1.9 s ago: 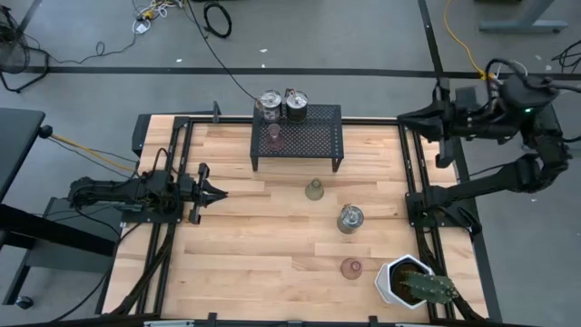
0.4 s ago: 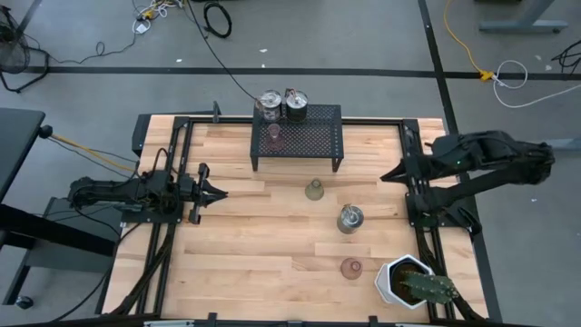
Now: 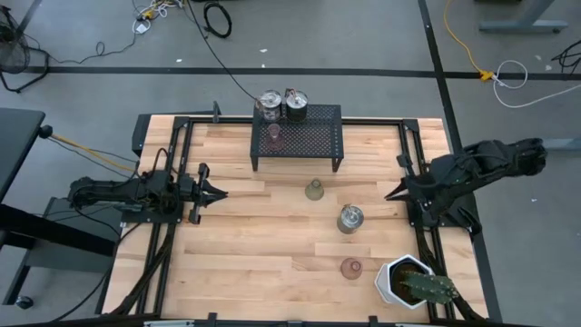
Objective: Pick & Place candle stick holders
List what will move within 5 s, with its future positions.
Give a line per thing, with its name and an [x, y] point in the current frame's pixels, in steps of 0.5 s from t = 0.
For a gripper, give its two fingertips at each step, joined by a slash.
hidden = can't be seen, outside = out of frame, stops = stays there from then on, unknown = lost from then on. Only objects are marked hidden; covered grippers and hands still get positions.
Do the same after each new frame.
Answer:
robot's right gripper: [386, 201]/[385, 200] [389, 212]/[389, 210] [389, 216]/[389, 215] [398, 224]/[397, 223] [397, 226]/[396, 225] [398, 228]/[390, 220] [398, 228]/[386, 215] [393, 225]/[383, 207] [400, 220]/[389, 202] [401, 226]/[388, 208] [394, 228]/[383, 210]

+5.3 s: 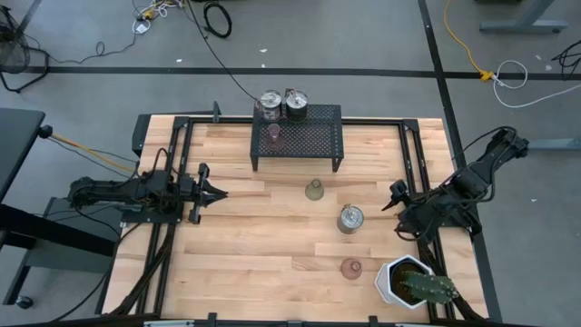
robot's right gripper: [394, 231]/[382, 212] [386, 231]/[374, 208] [384, 232]/[371, 207] [370, 233]/[361, 208] [366, 230]/[360, 205] [364, 231]/[357, 206] [364, 237]/[357, 211] [366, 235]/[361, 210] [367, 235]/[364, 211] [364, 231]/[363, 208] [361, 230]/[361, 208]

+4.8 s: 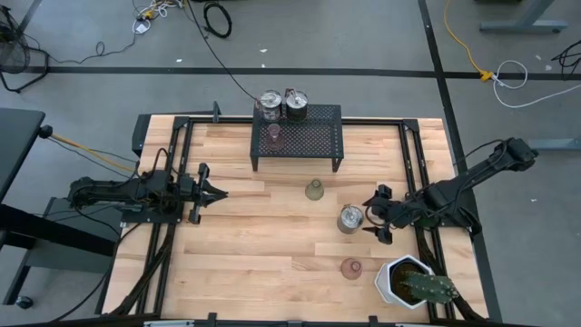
robot's right gripper: [361, 229]/[362, 206] [359, 231]/[359, 209] [357, 232]/[357, 210] [355, 232]/[354, 209] [352, 230]/[352, 208] [350, 231]/[350, 208] [349, 232]/[349, 209] [349, 231]/[349, 210] [349, 231]/[349, 210] [347, 232]/[347, 210] [346, 233]/[344, 210]

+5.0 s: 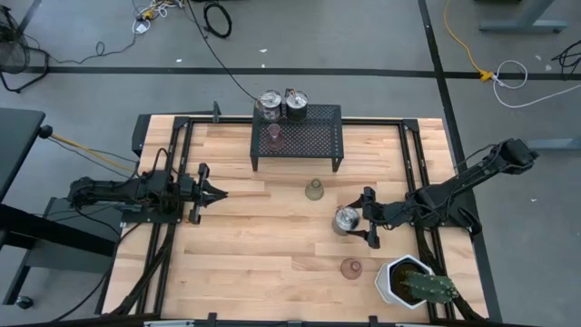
orange can with silver lid: [345, 221] [349, 216] [347, 204] [346, 192] [341, 174] [335, 155] [331, 136] [333, 118] [333, 103] [328, 102] [325, 101]
robot's right gripper: [346, 233]/[344, 210] [349, 228]/[348, 205] [347, 211]/[348, 186] [346, 202]/[348, 177] [339, 192]/[344, 169] [330, 174]/[338, 154] [322, 139]/[334, 122] [325, 113]/[341, 100] [323, 106]/[340, 93] [320, 103]/[338, 92] [317, 103]/[335, 92]

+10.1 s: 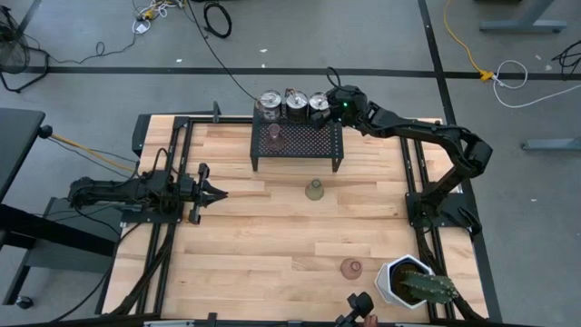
robot's right gripper: [309, 110]/[326, 99] [310, 113]/[327, 101] [310, 113]/[327, 101] [316, 112]/[332, 99] [321, 109]/[338, 96] [317, 123]/[332, 107] [315, 138]/[327, 120] [312, 148]/[322, 128] [313, 172]/[316, 149] [314, 180]/[315, 156] [313, 192]/[312, 168]

